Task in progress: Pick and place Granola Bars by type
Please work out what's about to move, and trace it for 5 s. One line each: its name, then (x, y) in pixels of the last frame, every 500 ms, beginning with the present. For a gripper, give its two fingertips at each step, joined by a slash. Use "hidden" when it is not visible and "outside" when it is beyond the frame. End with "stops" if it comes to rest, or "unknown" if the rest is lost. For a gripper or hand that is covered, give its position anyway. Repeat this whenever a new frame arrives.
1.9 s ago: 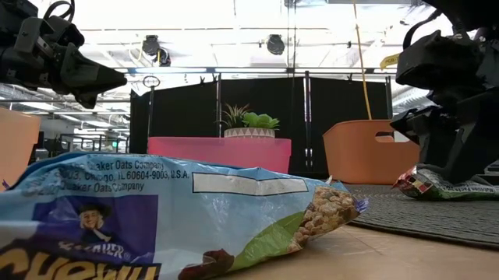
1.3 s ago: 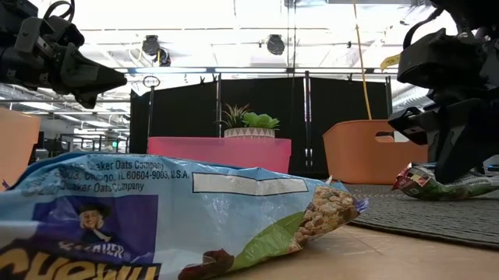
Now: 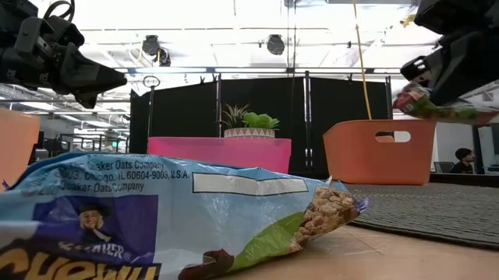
red and green granola bar: (445, 108) (439, 102) (433, 96) (417, 90) (388, 84) (377, 86) (370, 89) (371, 68) (372, 48) (372, 54) (372, 78)
robot's right gripper: (420, 84)/(420, 84) (417, 73)/(417, 73) (416, 53)/(416, 53) (398, 54)/(398, 54) (370, 60)/(370, 60) (363, 67)/(363, 67) (362, 68)/(362, 68) (365, 61)/(365, 61) (367, 31)/(367, 31) (360, 25)/(360, 25) (359, 68)/(359, 68)

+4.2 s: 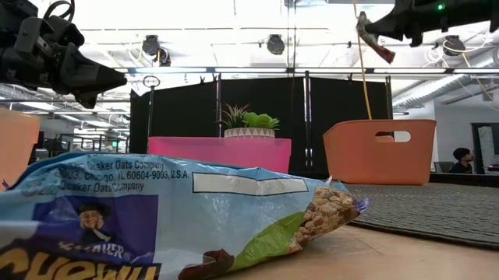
red and green granola bar: (373, 40) (372, 64) (374, 89) (382, 116) (389, 130) (390, 137) (391, 140) hidden hidden hidden hidden
robot's right gripper: (368, 22)/(368, 22) (357, 39)/(357, 39) (363, 87)/(363, 87) (368, 109)/(368, 109) (383, 119)/(383, 119) (385, 126)/(385, 126) (377, 127)/(377, 127) (378, 131)/(378, 131) (380, 140)/(380, 140) (380, 140)/(381, 140) (369, 135)/(376, 136)

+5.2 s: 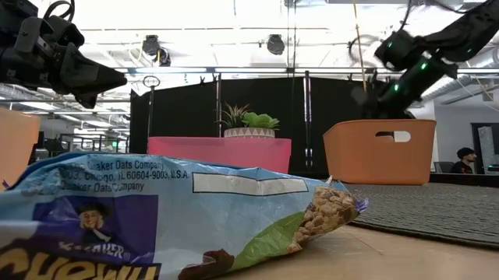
robot's right gripper: (355, 115)/(361, 118) (365, 34)/(365, 39) (380, 31)/(380, 31) (384, 47)/(384, 47) (394, 36)/(394, 36) (405, 34)/(405, 34) (409, 60)/(409, 60) (408, 60)/(408, 60) (390, 68)/(390, 68) (394, 79)/(394, 79) (394, 79)/(394, 79)

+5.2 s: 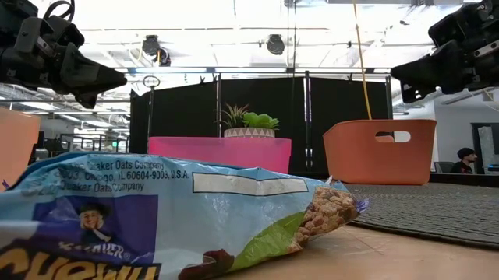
robot's left gripper: (127, 81)/(124, 77) (127, 81)/(124, 77) (127, 81)/(124, 77) (127, 81)/(124, 77) (127, 81)/(124, 77) (128, 68)/(125, 64) (131, 69)/(132, 66) (142, 86)/(151, 85) (137, 150)/(151, 149) (144, 163)/(159, 161) (141, 165)/(157, 164)

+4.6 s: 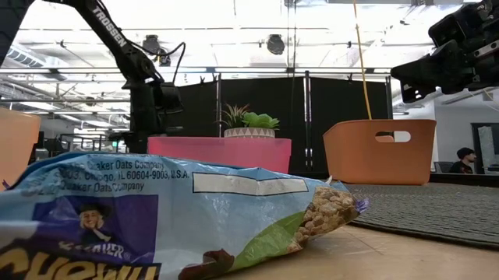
robot's left gripper: (144, 164)/(160, 163) (141, 165)/(157, 164) (146, 166)/(163, 164) (149, 167)/(156, 166) (157, 166)/(162, 166) (142, 157)/(144, 158) (155, 145)/(150, 151) (163, 153)/(158, 159) (164, 168)/(158, 175) (156, 169)/(155, 171) (166, 137)/(166, 137)

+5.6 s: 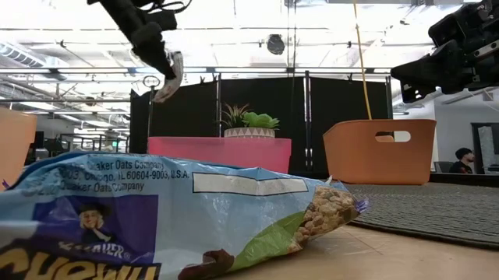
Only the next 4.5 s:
white granola bar: (172, 79) (168, 77) (181, 35) (156, 9) (181, 46) (213, 91) (227, 131) (225, 148) hidden hidden
robot's left gripper: (174, 76)/(174, 76) (170, 75)/(170, 75) (178, 30)/(178, 30) outside (181, 40)/(181, 39) (218, 83)/(218, 82) (231, 142)/(231, 142) (217, 151)/(217, 151) (216, 152)/(218, 152) (199, 136)/(202, 137)

